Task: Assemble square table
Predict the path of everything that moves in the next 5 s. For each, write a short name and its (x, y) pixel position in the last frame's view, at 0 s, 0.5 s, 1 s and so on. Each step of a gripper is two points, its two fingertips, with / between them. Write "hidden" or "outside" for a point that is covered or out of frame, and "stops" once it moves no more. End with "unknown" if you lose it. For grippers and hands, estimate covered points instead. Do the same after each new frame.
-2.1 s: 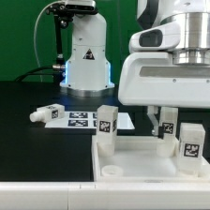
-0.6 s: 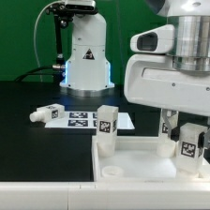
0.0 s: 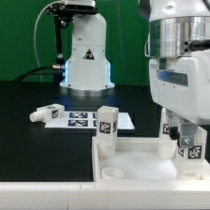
gripper: (178, 140)/(185, 145) (184, 138)/(208, 146) (184, 138)/outside (172, 144)/outside (183, 143)/(205, 145) (177, 143)/(193, 148) (180, 141)/(188, 148) (177, 138)/outside (167, 143)/outside (177, 146)/(199, 149) (179, 146)/(195, 151)

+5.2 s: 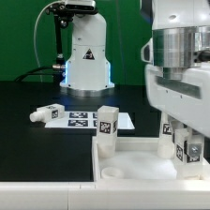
gripper: (182, 146)/(192, 152) (185, 145)/(195, 152) (176, 144)/outside (171, 145)/outside (182, 146)/(202, 150) (182, 145)/(191, 151) (185, 144)/(188, 150) (180, 142)/(201, 152) (173, 144)/outside (174, 147)/outside (180, 147)/(200, 150)

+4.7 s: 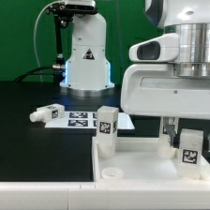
white table leg: (190, 154) (189, 154) (189, 155) (190, 155) (190, 155) (191, 155) (182, 154) (173, 153) (184, 154) stops
white square tabletop: (146, 161) (144, 161) (144, 161) (145, 161) (145, 161) (145, 161) (140, 159) (134, 157) (142, 160) stops
gripper: (182, 147)/(202, 149) (179, 146)/(194, 151) (186, 145)/(192, 151) (182, 140)/outside (178, 141)/outside (174, 144)/outside (175, 143)/(195, 148) (168, 142)/(187, 148) (163, 130)/(203, 139) (157, 127)/(202, 137) (124, 90)/(162, 93)

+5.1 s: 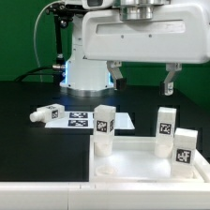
gripper: (125, 91)/(163, 94) (108, 83)/(142, 84) (102, 79)/(133, 80) (59, 87)/(83, 89) (54, 89)/(78, 91) (41, 96)/(61, 99) (38, 100)/(55, 104) (41, 100)/(58, 105) (40, 101)/(58, 107) (37, 98)/(52, 102) (36, 99)/(52, 102)

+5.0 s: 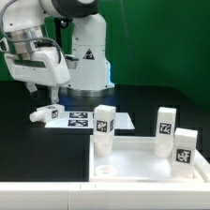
white table leg: (48, 114) (48, 114) (48, 114) (48, 114) (48, 114) (48, 114) (48, 114) (48, 114) (40, 114) (20, 116) (21, 117)
gripper: (36, 99)/(52, 102) (12, 94)/(31, 94) (12, 97)/(31, 96) (19, 109)/(36, 111) (33, 107)/(47, 110) (35, 108)/(49, 112) (39, 108)/(50, 113) (44, 110)/(53, 114) (41, 111)/(46, 113) (18, 114)/(24, 115) (18, 114)/(24, 116)

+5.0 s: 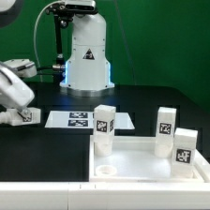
white table leg: (21, 117) (14, 122) (17, 124) (26, 131) (25, 133) (25, 135) stops
gripper: (18, 114)/(24, 116) (17, 117)/(18, 124) (17, 118)/(18, 125) (29, 128)/(28, 136) (28, 125)/(27, 139) (29, 120)/(28, 142) (38, 128)/(36, 148) (42, 113)/(41, 131) (35, 111)/(35, 131) (31, 114)/(32, 138) (32, 119)/(25, 135)

